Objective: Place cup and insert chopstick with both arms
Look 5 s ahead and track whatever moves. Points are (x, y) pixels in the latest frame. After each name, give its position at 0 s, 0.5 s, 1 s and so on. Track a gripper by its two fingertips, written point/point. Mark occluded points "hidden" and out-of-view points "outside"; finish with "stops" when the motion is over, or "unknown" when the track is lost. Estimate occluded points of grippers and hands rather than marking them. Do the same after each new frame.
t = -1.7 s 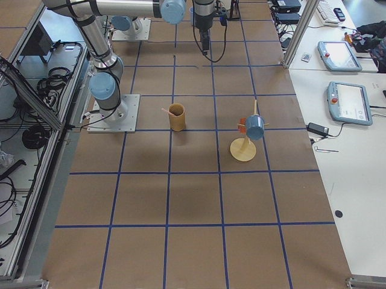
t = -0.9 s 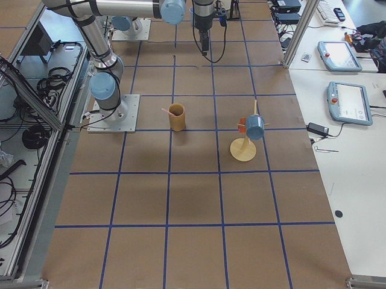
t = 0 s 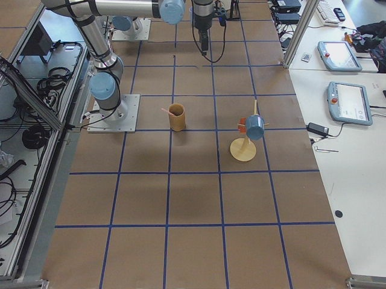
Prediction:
tan wooden cylinder holder: (177, 117) (177, 117) (177, 117) (177, 117) (177, 117) (177, 117) (177, 117) (177, 117) (179, 121) (182, 126) (182, 126)
light blue cup: hidden hidden hidden hidden hidden (195, 16) (194, 16) (193, 15) (194, 20) (195, 26) hidden
robot's left gripper: outside outside outside outside outside/(195, 2) (194, 2)/(193, 7) (192, 7)/(192, 11) (192, 9)/(192, 9) (193, 8)/(193, 9) (195, 20)/(195, 20) (197, 37)/(197, 37)
robot's right gripper: (202, 43)/(204, 55) (202, 43)/(204, 55) (202, 44)/(204, 56) (200, 47)/(201, 59) (193, 69)/(193, 81) (174, 91)/(175, 104) (163, 102)/(163, 114) (161, 106)/(162, 114) (162, 110)/(162, 113) (162, 109)/(162, 111) (162, 103)/(162, 105)

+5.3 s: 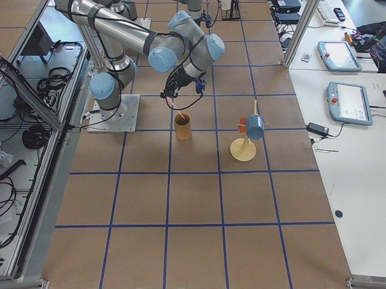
pink chopstick: (177, 110) (178, 96) (179, 82) (184, 68) (189, 55) (195, 43) (198, 34) (195, 38) (193, 44) (192, 48) (191, 51)
robot's left gripper: (193, 45)/(193, 45) (191, 47)/(191, 48) (190, 49)/(190, 51) (194, 41)/(194, 46) (205, 10)/(206, 17) outside stops
robot's right gripper: (162, 96)/(162, 98) (164, 82)/(163, 84) (167, 70)/(166, 71) (173, 54)/(172, 55) (179, 36)/(178, 37) (188, 17)/(187, 18) (194, 11)/(193, 12) (192, 14)/(191, 14) (192, 18)/(190, 19) (193, 20)/(191, 20) (195, 21)/(190, 22)

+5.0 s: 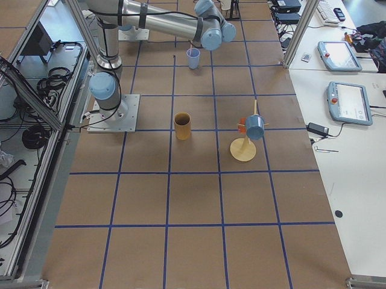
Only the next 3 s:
robot's right gripper: (195, 21)/(190, 22) (202, 19)/(189, 23) (204, 26)/(192, 32) (205, 39)/(199, 49) (214, 43)/(214, 54) (212, 40)/(213, 51) (212, 40)/(212, 52)

